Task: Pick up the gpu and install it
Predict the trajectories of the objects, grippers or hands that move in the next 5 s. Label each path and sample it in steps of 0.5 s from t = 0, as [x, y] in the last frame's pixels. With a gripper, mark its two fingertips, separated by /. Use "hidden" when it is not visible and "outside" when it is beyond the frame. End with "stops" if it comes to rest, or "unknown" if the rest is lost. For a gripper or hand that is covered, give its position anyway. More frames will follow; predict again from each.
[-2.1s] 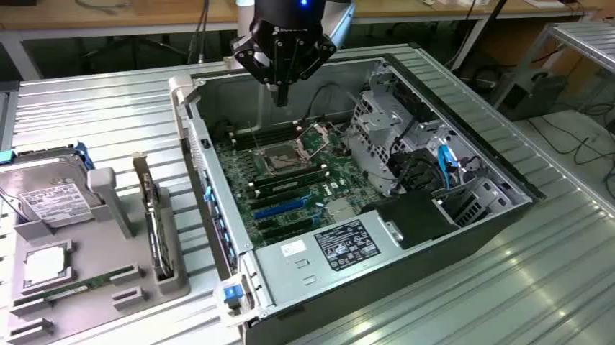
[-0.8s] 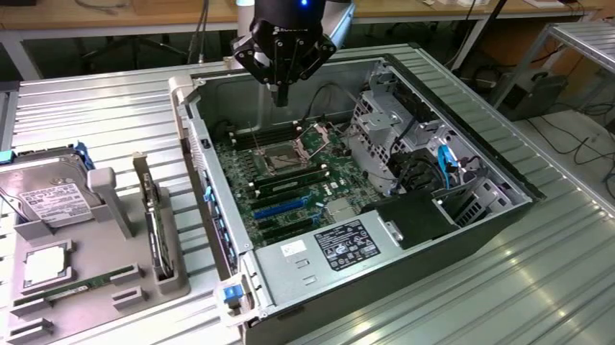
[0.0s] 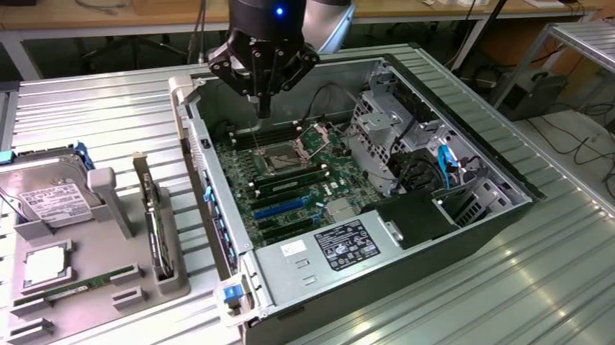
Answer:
gripper: [320, 109]/[319, 109] [305, 118]/[305, 118] [294, 124]/[294, 124] [280, 129]/[280, 129] [264, 135]/[264, 135] [243, 142]/[242, 142] [224, 149]/[224, 149] [208, 157]/[208, 157] stops

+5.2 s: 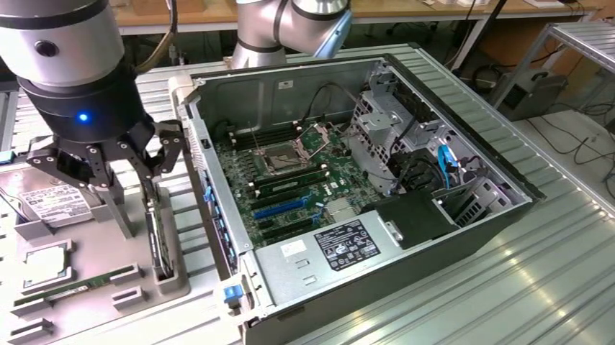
gripper: [216, 166]/[190, 168] [216, 180]/[191, 183] [217, 186]/[192, 189] [218, 191]/[194, 193] [219, 195]/[196, 197] [220, 199]/[197, 202] [220, 203]/[198, 205] [221, 206]/[199, 209] stops

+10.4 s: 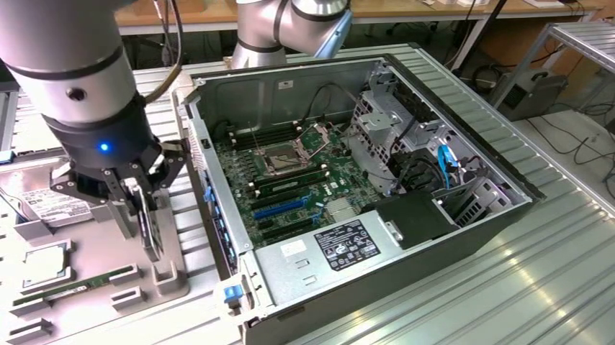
graphics card: [145, 212] [142, 204] [142, 193] [150, 175] [158, 158] [170, 142] [196, 127] [224, 123] [251, 121] [276, 121] [299, 120]
gripper: [211, 188]/[199, 190] [209, 177]/[197, 179] [209, 166]/[196, 168] [211, 154]/[197, 156] [218, 142]/[204, 143] [242, 120]/[227, 122] [265, 105]/[251, 106] [286, 102]/[272, 104] [312, 102]/[299, 103] [333, 106]/[321, 107] [351, 108]/[339, 109]

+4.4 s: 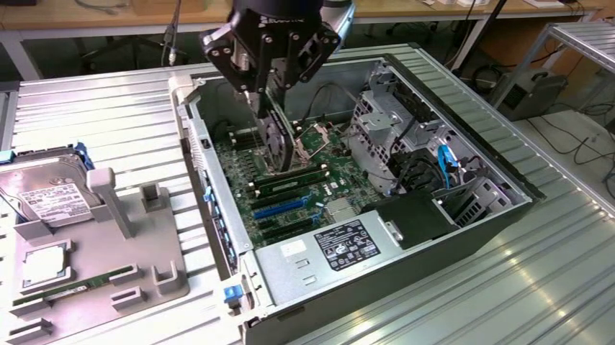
graphics card: [272, 121] [294, 120] [309, 118] [320, 118] [328, 118] [330, 118] [330, 117] [330, 117] [329, 117] [325, 117] [322, 117]
gripper: [328, 105]/[316, 107] [348, 108]/[336, 109] [361, 109]/[350, 111] [374, 113]/[363, 114] [383, 117]/[373, 118] stops

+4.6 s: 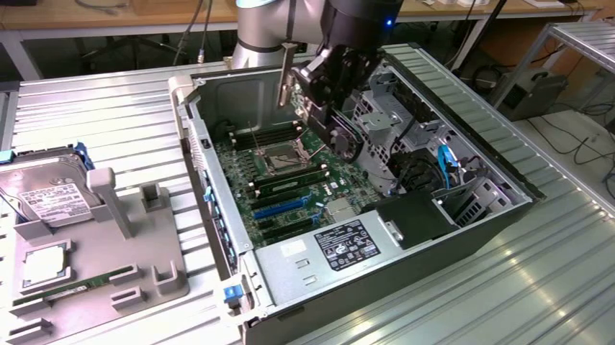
graphics card: [325, 117] [322, 117] [319, 117] [317, 118] [315, 119] [313, 121] [311, 126] [310, 129] [308, 133] stops
gripper: [380, 117]/[372, 120] [379, 117]/[372, 121] [379, 118]/[372, 122] [378, 118]/[372, 123] [377, 119]/[372, 124] [375, 120]/[371, 126] [373, 124]/[370, 130] [371, 127]/[370, 133] [370, 129]/[369, 136] stops

